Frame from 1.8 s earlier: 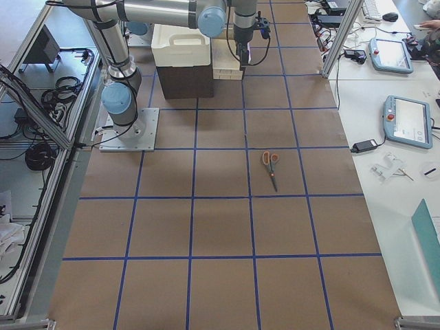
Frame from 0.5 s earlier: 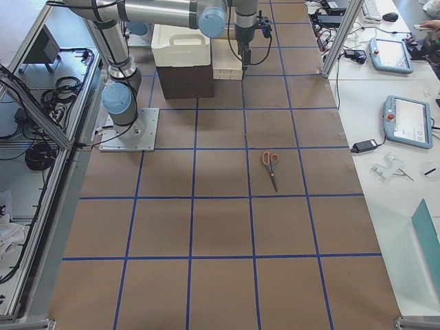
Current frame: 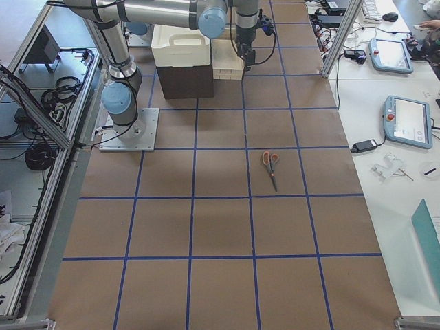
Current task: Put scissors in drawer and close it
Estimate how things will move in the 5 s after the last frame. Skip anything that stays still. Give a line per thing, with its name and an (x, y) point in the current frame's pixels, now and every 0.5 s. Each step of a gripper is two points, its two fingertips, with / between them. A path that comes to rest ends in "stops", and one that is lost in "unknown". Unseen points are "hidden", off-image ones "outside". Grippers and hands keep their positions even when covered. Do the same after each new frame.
robot's right gripper: (240, 57)/(248, 70) (241, 62)/(251, 75) (241, 81)/(257, 93) (247, 114)/(266, 123) (253, 138)/(274, 143) (257, 155)/(277, 157) (262, 162)/(282, 164) (263, 164)/(282, 166) (263, 166)/(282, 167) (262, 167)/(280, 169) (267, 169)/(275, 170)

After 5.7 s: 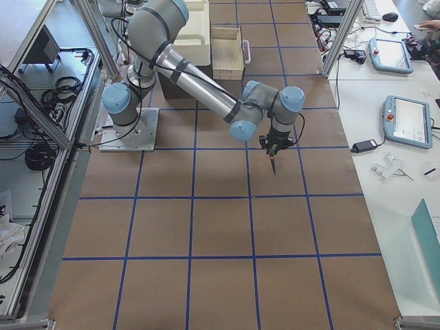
orange-handled scissors: (272, 151) (259, 107) (247, 72) (236, 55) (229, 47) (228, 50) stops
robot's left gripper: outside outside outside outside outside outside outside outside outside outside/(252, 6) (264, 8)/(266, 17)
robot's right gripper: (267, 151)/(274, 152) (256, 104)/(263, 105) (242, 69)/(249, 71) (229, 48)/(235, 49) (225, 44)/(231, 45) (225, 45)/(231, 46) (224, 47)/(230, 47) (222, 43)/(236, 45) (229, 36)/(245, 42) (240, 40)/(251, 52) (244, 51)/(249, 65)

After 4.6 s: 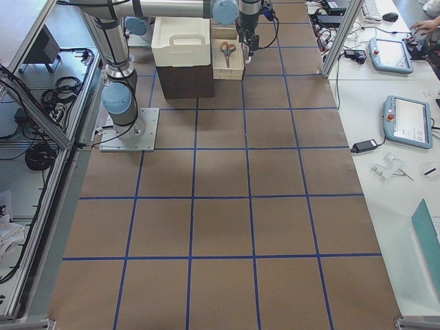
wooden drawer with white handle: (228, 53) (228, 53) (228, 53) (228, 53) (228, 53) (228, 53) (225, 53) (219, 53) (214, 52) (207, 52) (200, 52)
robot's left gripper: (254, 1)/(255, 10) (267, 12)/(269, 21) (268, 29)/(273, 39) (265, 44)/(269, 54) (261, 53)/(264, 63) (255, 57)/(256, 68) (249, 55)/(250, 67) (242, 52)/(243, 64) (236, 51)/(236, 62) (229, 49)/(229, 60) (222, 48)/(222, 59)
robot's right gripper: (242, 43)/(250, 56) (243, 53)/(248, 68) (234, 57)/(235, 72) (230, 55)/(230, 69) (230, 53)/(229, 67) stops

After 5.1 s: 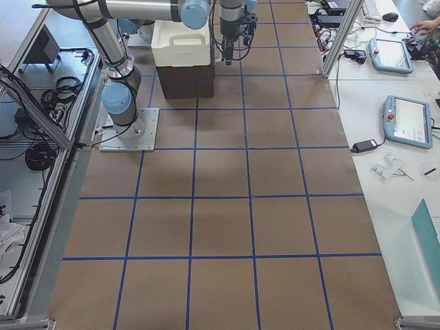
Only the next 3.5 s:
robot's left gripper: (222, 48)/(222, 59) (225, 46)/(225, 57) (243, 27)/(242, 37) (246, 5)/(246, 14) outside/(238, 6) outside stops

